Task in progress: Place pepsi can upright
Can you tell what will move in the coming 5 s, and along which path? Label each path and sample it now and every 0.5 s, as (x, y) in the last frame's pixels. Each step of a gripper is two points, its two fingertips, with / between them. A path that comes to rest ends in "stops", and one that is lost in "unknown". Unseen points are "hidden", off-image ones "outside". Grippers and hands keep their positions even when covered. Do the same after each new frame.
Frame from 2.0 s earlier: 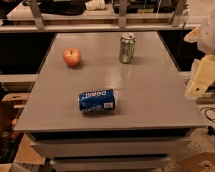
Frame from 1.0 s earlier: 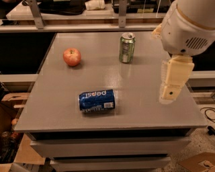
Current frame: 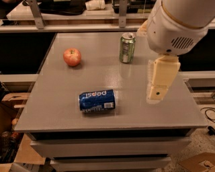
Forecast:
blue pepsi can: (97, 101) (97, 101) (97, 101) (97, 101) (97, 101) (97, 101) (97, 101) (97, 101) (97, 99) (96, 97) (91, 88)
robot gripper: (153, 101)/(138, 34) (125, 106)/(109, 40) (99, 108)/(89, 44) (86, 110)/(78, 49) (83, 113)/(79, 54) (86, 115)/(85, 60) (90, 118)/(90, 66) (91, 118)/(90, 72) (92, 113)/(90, 84) (92, 109)/(90, 91) (86, 100)/(83, 81)

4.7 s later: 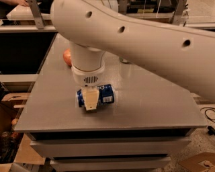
blue pepsi can: (95, 96) (88, 84) (76, 78) (64, 76) (59, 76) (61, 76) (62, 76) stops
robot gripper: (91, 108)/(89, 90) (83, 96)/(81, 77) (71, 89)/(69, 68) (59, 85)/(59, 63) (54, 85)/(54, 62) (54, 84)/(57, 61) (54, 82)/(60, 60) (54, 80)/(62, 60) stops

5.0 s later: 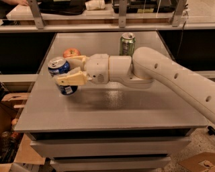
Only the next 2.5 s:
robot gripper: (54, 80)/(62, 61) (54, 81)/(62, 62) (53, 81)/(62, 62) (53, 80)/(61, 62) (55, 84)/(65, 58) (59, 90)/(70, 53)

